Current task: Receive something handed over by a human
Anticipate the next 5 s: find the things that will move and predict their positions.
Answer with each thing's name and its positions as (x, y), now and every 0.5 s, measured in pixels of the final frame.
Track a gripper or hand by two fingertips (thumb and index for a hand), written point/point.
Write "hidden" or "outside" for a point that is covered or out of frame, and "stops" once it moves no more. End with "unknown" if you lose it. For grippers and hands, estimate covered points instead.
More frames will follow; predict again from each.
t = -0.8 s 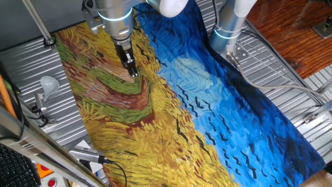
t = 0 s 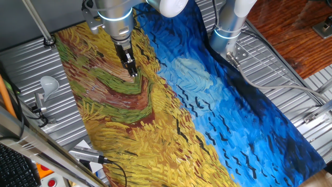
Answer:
red toy dragon fruit: hidden hidden hidden hidden hidden hidden (181, 122) (155, 98) (139, 78) (137, 76) (135, 74)
black two-finger gripper: (133, 75)/(134, 77) (133, 75)/(134, 77) (133, 75)/(134, 77) (133, 74)/(134, 75) (131, 71)/(132, 72) (127, 69)/(129, 70) (126, 69)/(128, 70) (125, 69)/(130, 69) (120, 70)/(136, 69) (118, 70)/(137, 70) (118, 70)/(137, 71)
human hand: outside outside outside outside outside outside (179, 126)/(187, 118) (156, 102)/(163, 96) (138, 81)/(146, 75) (135, 79)/(145, 73) (133, 78)/(144, 72)

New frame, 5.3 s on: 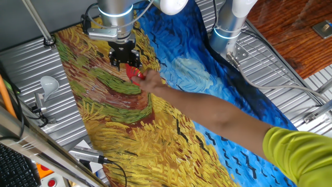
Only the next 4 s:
red toy dragon fruit: (134, 75) (133, 74) (132, 74) (131, 74) (130, 75) (128, 74) (123, 67) (115, 71) (112, 80)
black two-finger gripper: (119, 71)/(135, 71) (119, 71)/(135, 71) (119, 70)/(134, 71) (120, 70)/(133, 71) (122, 69)/(130, 71) (120, 66)/(128, 68) (115, 59)/(122, 61) (106, 63)/(114, 65) (103, 72)/(111, 74)
human hand: (132, 78)/(143, 72) (130, 78)/(142, 71) (129, 78)/(141, 70) (127, 79)/(140, 70) (128, 82)/(141, 74) (142, 93)/(150, 85) outside outside outside

